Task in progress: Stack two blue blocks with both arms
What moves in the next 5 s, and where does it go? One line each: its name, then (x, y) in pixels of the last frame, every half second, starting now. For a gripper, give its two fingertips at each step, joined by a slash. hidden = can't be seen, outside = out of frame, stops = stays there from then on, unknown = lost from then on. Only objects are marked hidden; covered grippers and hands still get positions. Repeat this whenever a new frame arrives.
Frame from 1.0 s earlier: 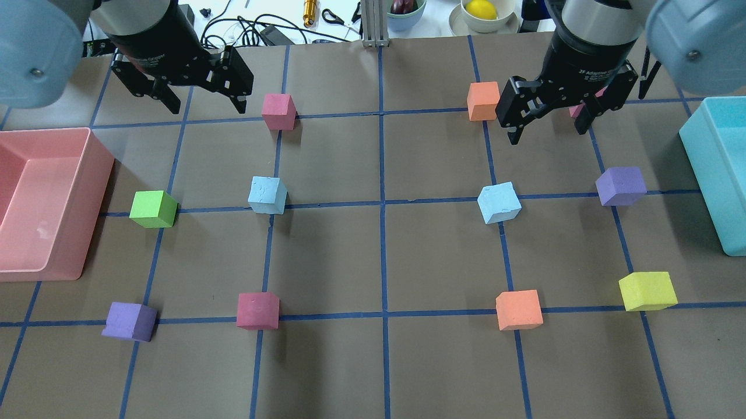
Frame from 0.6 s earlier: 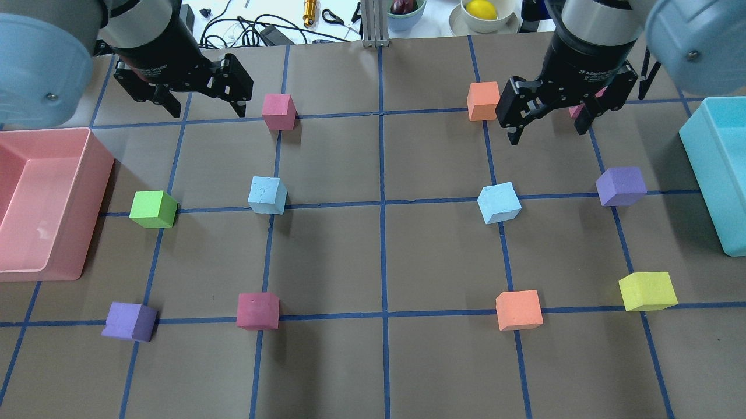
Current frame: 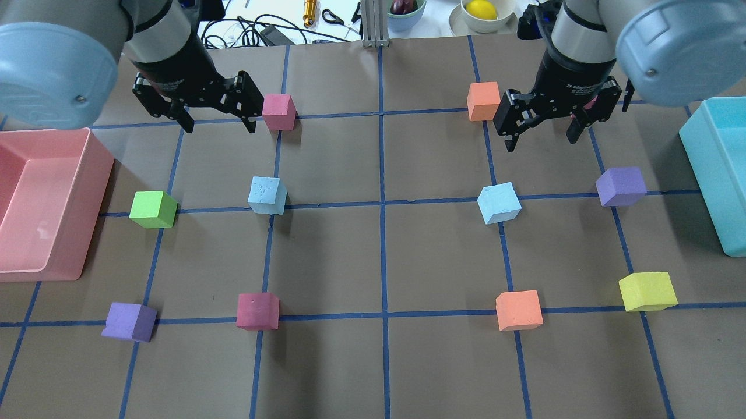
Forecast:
light blue block: (499, 203) (499, 203) (497, 203) (483, 202) (426, 198) (378, 194) stops
light blue block: (267, 194) (267, 194) (267, 194) (267, 194) (267, 194) (268, 194) (273, 189) (282, 180) (333, 166) (367, 164) (376, 176)
robot's left gripper: (196, 129)/(252, 129) (229, 159)/(276, 159) (246, 177)/(288, 178) (248, 192)/(288, 194) (251, 199)/(290, 201) (254, 196)/(289, 199) (260, 191)/(282, 192) (266, 180)/(289, 181) (322, 157)/(344, 156) (361, 167)/(383, 164) (367, 179)/(389, 176)
robot's right gripper: (511, 147)/(567, 140) (488, 175)/(531, 169) (483, 202)/(518, 196) (469, 199)/(494, 196) (391, 185)/(415, 186) (368, 193)/(392, 194) (363, 179)/(404, 180) (383, 114)/(434, 113) (466, 96)/(528, 90) (493, 134)/(553, 130) (498, 131)/(559, 125)

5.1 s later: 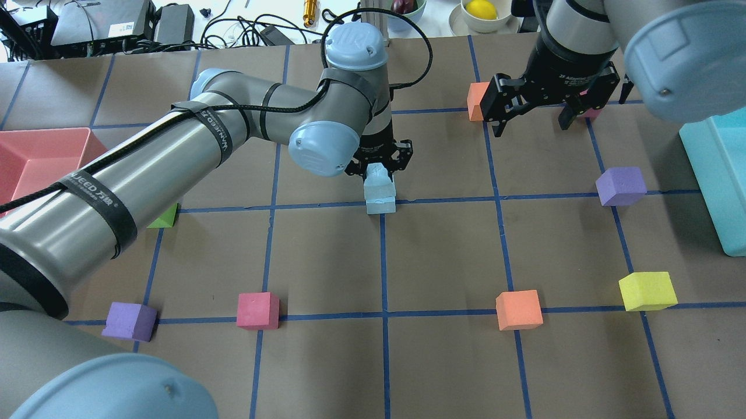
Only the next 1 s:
robot's left gripper: (367, 182)/(389, 179) (357, 169)/(399, 164) (276, 124)/(325, 119)

